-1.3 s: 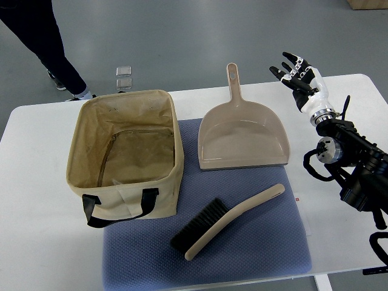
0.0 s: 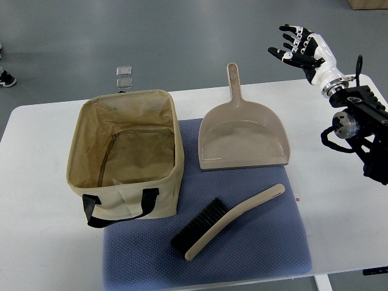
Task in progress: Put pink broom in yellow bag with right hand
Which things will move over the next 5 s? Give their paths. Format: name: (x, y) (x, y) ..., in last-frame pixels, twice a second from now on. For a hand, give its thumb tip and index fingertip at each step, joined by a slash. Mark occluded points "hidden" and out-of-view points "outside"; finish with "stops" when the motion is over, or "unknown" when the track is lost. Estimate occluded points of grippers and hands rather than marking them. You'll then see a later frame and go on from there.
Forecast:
pink broom with black bristles: (223, 222) (223, 222) (223, 222) (223, 222) (223, 222) (223, 222) (223, 222) (223, 222) (223, 222) (220, 222) (218, 164)
white and black robot hand: (270, 50)/(280, 28) (266, 91)/(261, 69) (263, 133)/(241, 110) (270, 182)/(244, 166) (275, 206)/(249, 193) (270, 211)/(244, 198) (265, 213)/(240, 201) (262, 210)/(239, 199) (257, 208)/(239, 201) (255, 199)/(241, 194) (256, 142)/(244, 135)

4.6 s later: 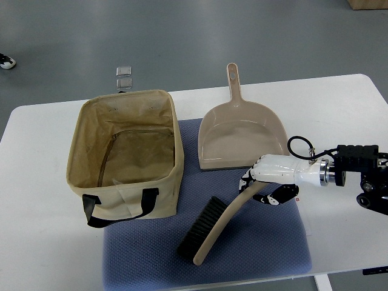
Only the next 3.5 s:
pink broom with black bristles: (219, 222) (217, 149) (216, 76) (197, 66) (167, 98) (136, 131) (131, 138) (131, 139)
white and black robot hand: (254, 197)/(241, 192) (257, 127)/(244, 120) (260, 58)/(247, 48) (242, 47)/(226, 35) (209, 75)/(190, 59) (176, 104)/(154, 84) (202, 81)/(195, 60) (243, 45)/(256, 24)

